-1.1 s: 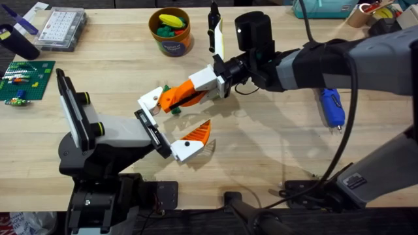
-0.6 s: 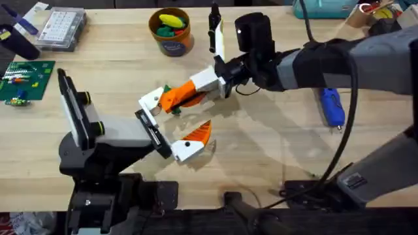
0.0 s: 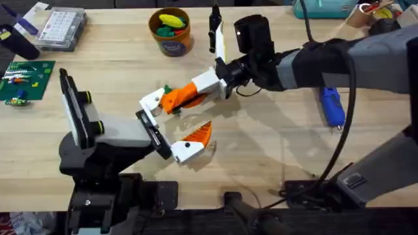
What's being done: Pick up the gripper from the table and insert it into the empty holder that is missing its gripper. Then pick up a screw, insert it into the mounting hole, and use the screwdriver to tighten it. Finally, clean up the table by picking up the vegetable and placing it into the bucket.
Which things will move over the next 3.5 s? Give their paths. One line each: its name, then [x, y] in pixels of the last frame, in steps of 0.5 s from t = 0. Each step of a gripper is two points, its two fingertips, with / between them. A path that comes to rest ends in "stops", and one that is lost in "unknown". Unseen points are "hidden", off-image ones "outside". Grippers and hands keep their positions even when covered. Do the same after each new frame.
right gripper: [167, 113]/[170, 114] [165, 112]/[169, 113] [166, 112]/[169, 113] [161, 107]/[165, 109] [159, 107]/[163, 109] [156, 109]/[160, 111] [152, 112]/[156, 114] [150, 113]/[153, 115]

